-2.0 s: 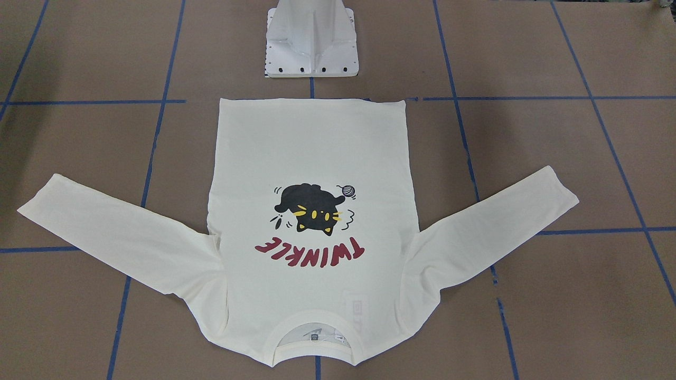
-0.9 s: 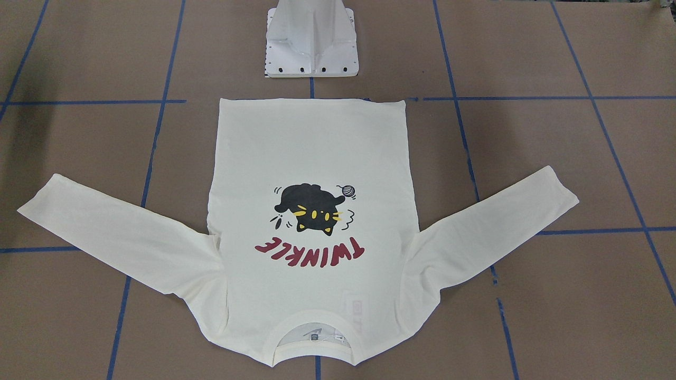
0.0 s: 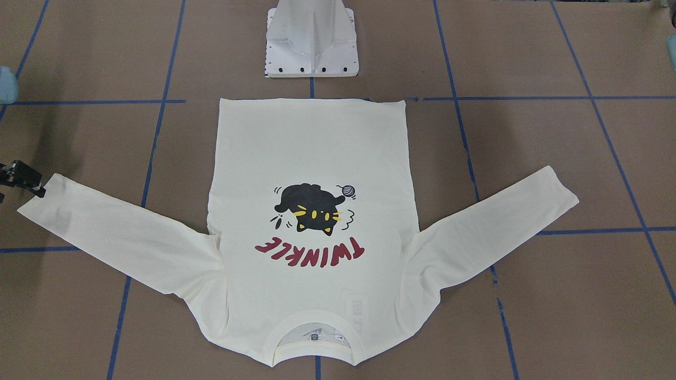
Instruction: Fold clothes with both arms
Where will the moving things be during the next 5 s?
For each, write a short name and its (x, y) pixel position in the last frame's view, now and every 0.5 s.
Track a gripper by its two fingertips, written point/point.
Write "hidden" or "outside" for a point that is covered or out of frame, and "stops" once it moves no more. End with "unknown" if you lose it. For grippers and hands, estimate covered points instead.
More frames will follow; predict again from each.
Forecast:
cream long-sleeved cat shirt: (311, 232) (311, 232) (311, 232) (311, 232) (311, 232) (311, 232) (314, 233) (318, 233) (323, 233) (328, 233) (334, 232)
robot's right gripper: (42, 195)/(4, 200) (55, 194)/(18, 198) (58, 194)/(20, 198) (59, 195)/(21, 198) (53, 198)/(35, 199) (49, 199)/(48, 199) (78, 200)/(77, 200) (155, 225)/(154, 225) (285, 256)/(283, 256) (356, 246)/(354, 246) (385, 235)/(384, 235)

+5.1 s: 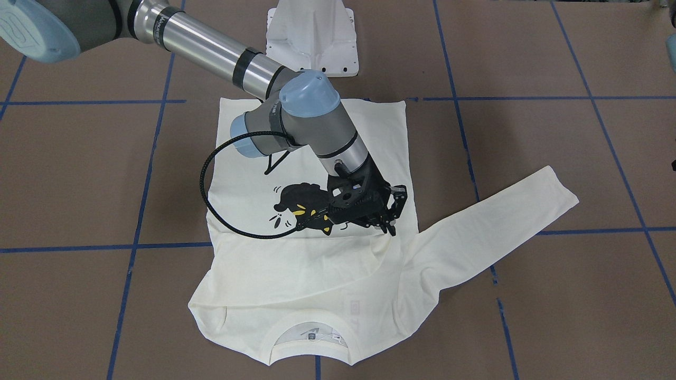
robot's left gripper: outside outside outside/(649, 176) (624, 187)/(587, 186) (602, 186)/(569, 192) (592, 185)/(562, 193) (583, 185)/(554, 192) (578, 185)/(549, 192) (576, 186)/(550, 192) (574, 188)/(552, 194) (570, 190)/(552, 194)
robot's right gripper: (393, 233)/(391, 234) (424, 220)/(394, 230) (388, 233)/(346, 237) (270, 227)/(226, 228) (146, 205)/(98, 211) (91, 194)/(42, 202) stops

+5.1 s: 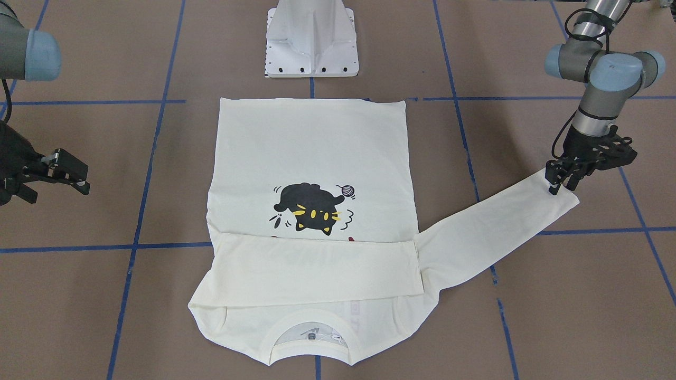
cream long-sleeved cat shirt: (335, 232) (334, 232) (333, 232) (331, 233) (326, 233) (316, 232) (313, 232) stops
robot's left gripper: (569, 191)/(553, 195) (563, 193)/(554, 195) (552, 193)/(552, 193) (518, 208)/(517, 208) (453, 225)/(452, 225) (360, 215)/(358, 215) (283, 240)/(281, 240) (253, 245)/(251, 245) (212, 238)/(204, 238) (238, 239)/(192, 237) (302, 234)/(261, 228)
robot's right gripper: (87, 191)/(38, 199) (86, 191)/(37, 199) (84, 191)/(35, 199) (63, 189)/(15, 195) (20, 176)/outside (3, 169)/outside (3, 170)/outside (3, 170)/outside (5, 172)/outside (8, 173)/outside (59, 172)/(16, 170)

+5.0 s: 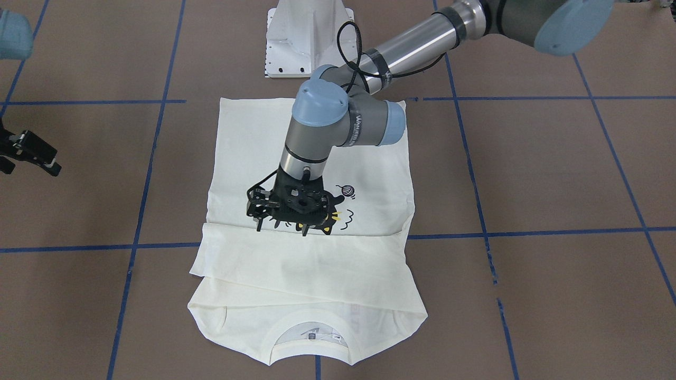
robot's left gripper: (299, 234)/(257, 229) (387, 196)/(349, 184) (421, 159)/(382, 143) (428, 152)/(388, 136) (429, 150)/(390, 134) (430, 150)/(391, 133) (430, 149)/(390, 132) (429, 148)/(390, 131) (430, 148)/(390, 131) (431, 148)/(392, 132) (432, 140)/(395, 134)
robot's right gripper: (56, 172)/(13, 171) (153, 146)/(117, 141) (217, 117)/(185, 111) (234, 99)/(203, 95) (237, 97)/(206, 93) (238, 105)/(207, 101) (240, 109)/(213, 106) (236, 109)/(221, 107) (234, 108)/(222, 107) (228, 107)/(227, 107) (231, 99)/(230, 99)

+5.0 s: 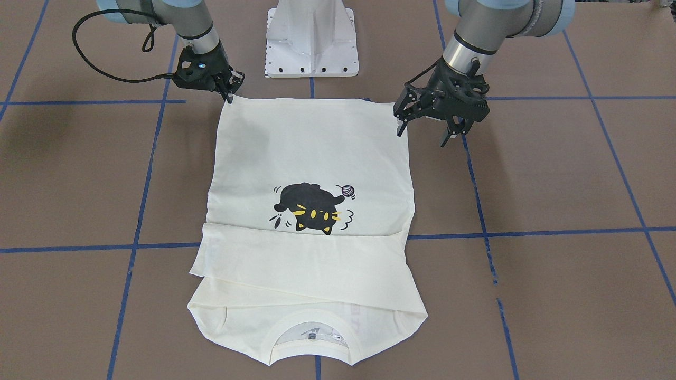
cream long-sleeved cat shirt: (309, 232) (309, 232) (309, 232) (309, 231) (309, 231) (309, 231) (309, 231) (309, 230) (309, 228) (310, 204) (309, 175)
robot's left gripper: (433, 141)/(396, 134) (406, 119)/(375, 121) (415, 113)/(387, 117) (416, 110)/(391, 115) (413, 109)/(392, 113) (409, 109)/(393, 112) (407, 109)/(394, 111) (402, 108)/(396, 109) (396, 101)/(395, 101) (395, 75)/(395, 75) (387, 38)/(386, 38)
robot's right gripper: (231, 100)/(230, 100) (231, 98)/(230, 98) (232, 98)/(232, 98) (232, 100)/(231, 100) (232, 100)/(231, 100) (231, 101)/(230, 101) (231, 102)/(230, 101) (230, 102)/(229, 102) (230, 101)/(229, 101) (225, 84)/(225, 84) (214, 41)/(214, 41)

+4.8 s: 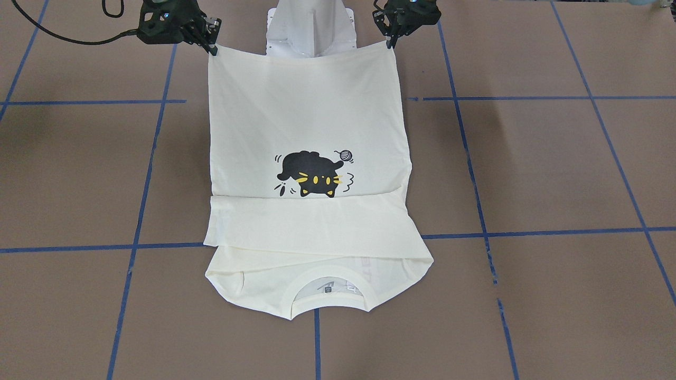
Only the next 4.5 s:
cream long-sleeved cat shirt: (311, 182) (307, 162) (307, 175) (309, 193) (309, 203) (309, 208) (308, 213) stops
robot's left gripper: (390, 49)/(389, 49) (383, 26)/(382, 26) (386, 45)/(385, 45) (398, 102)/(396, 102) (411, 144)/(410, 144) (408, 188)/(407, 188) (419, 234)/(418, 234) (430, 244)/(429, 244) (427, 243)/(426, 243) (433, 242)/(418, 243)
robot's right gripper: (216, 55)/(215, 55) (214, 34)/(213, 34) (199, 72)/(199, 72) (195, 131)/(194, 131) (190, 180)/(189, 180) (191, 215)/(190, 215) (191, 230)/(190, 230) (199, 242)/(198, 242) (206, 247)/(204, 246) (219, 246)/(195, 243)

